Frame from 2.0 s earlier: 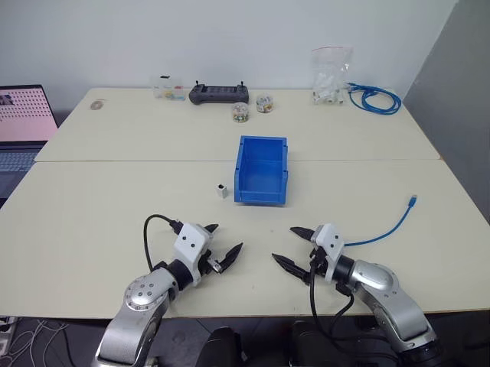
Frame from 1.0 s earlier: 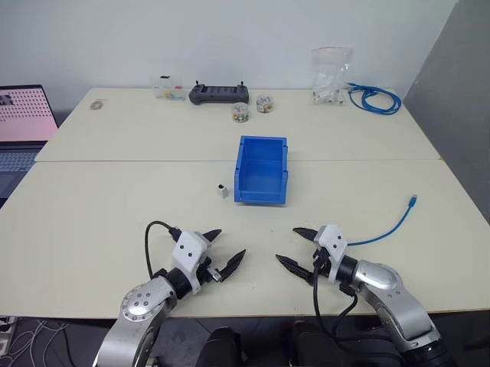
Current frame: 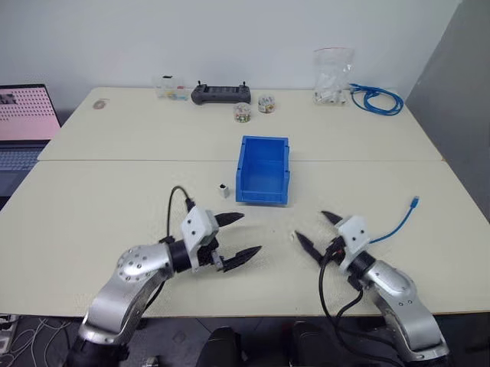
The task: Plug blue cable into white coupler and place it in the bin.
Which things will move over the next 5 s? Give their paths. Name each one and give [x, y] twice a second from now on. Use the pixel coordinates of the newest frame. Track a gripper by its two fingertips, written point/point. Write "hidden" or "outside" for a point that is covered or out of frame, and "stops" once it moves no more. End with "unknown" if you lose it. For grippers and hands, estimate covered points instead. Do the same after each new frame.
short blue network cable: [385, 232] [385, 232] [385, 232] [374, 236] [356, 242] [325, 245] [306, 245] [308, 244] [308, 244] [310, 248] [315, 239]
left gripper: [245, 215]/[262, 246] [273, 209]/[283, 245] [278, 215]/[288, 252] [264, 226]/[274, 262] [237, 239]/[246, 274] [211, 247]/[220, 281] [208, 239]/[220, 272] [228, 230]/[237, 265] [247, 231]/[250, 259] [253, 245]/[253, 252] [260, 235]/[260, 241]
right gripper: [321, 211]/[294, 230] [427, 203]/[388, 196] [418, 213]/[392, 211] [383, 220]/[374, 219] [340, 228]/[336, 230] [289, 236]/[289, 241] [272, 236]/[275, 248] [290, 234]/[287, 266] [305, 236]/[293, 267] [309, 234]/[296, 265] [308, 232]/[295, 265]

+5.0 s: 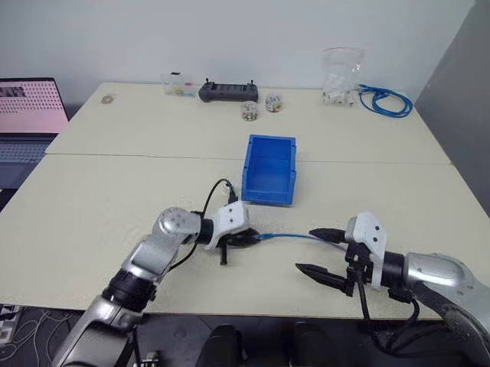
short blue network cable: [315, 239] [343, 202] [370, 178] [377, 172] [382, 170] [377, 174] [371, 179] [367, 177] [363, 180] [362, 182] [362, 184]
left gripper: [260, 235]/[260, 241] [272, 217]/[273, 222] [283, 211]/[284, 215] [285, 212]/[286, 215] [284, 212]/[285, 215] [268, 214]/[275, 226] [229, 210]/[247, 233] [194, 195]/[217, 213] [219, 183]/[238, 200] [224, 183]/[241, 198] [229, 194]/[237, 202]
right gripper: [308, 232]/[295, 265] [303, 218]/[290, 243] [297, 197]/[285, 212] [291, 196]/[286, 202] [291, 197]/[289, 201] [288, 205]/[287, 209] [290, 212]/[288, 216] [287, 212]/[286, 216] [286, 215]/[284, 219] stops

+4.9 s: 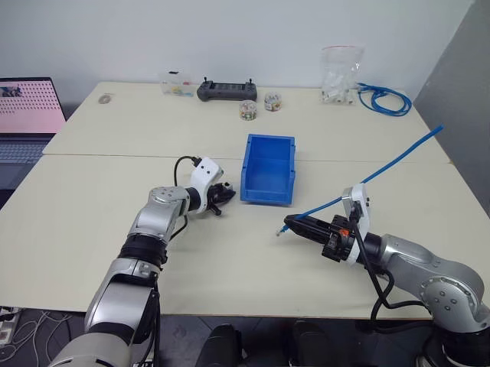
short blue network cable: [361, 183] [366, 189] [335, 194] [302, 199] [287, 201] [279, 203] [273, 204] [285, 193] [323, 160] [290, 126] [247, 109]
white coupler: [227, 189] [233, 235] [241, 250] [245, 255] [245, 255] [246, 255] [246, 257] [250, 247] [261, 218] [265, 187] [265, 167]
left gripper: [227, 185]/[236, 192] [235, 232]/[243, 244] [244, 246]/[249, 261] [248, 249]/[252, 265] [248, 249]/[252, 265] [249, 250]/[252, 266] [248, 252]/[253, 267] [242, 243]/[249, 262] [227, 216]/[239, 246] [224, 190]/[242, 218] [214, 169]/[237, 195]
right gripper: [286, 216]/[283, 220] [291, 221]/[289, 225] [273, 230]/[272, 235] [255, 235]/[254, 242] [245, 239]/[245, 246] [242, 241]/[243, 248] [242, 244]/[243, 251] [249, 233]/[249, 240] [267, 199]/[266, 205] [292, 158]/[283, 167] [325, 129]/[308, 144]

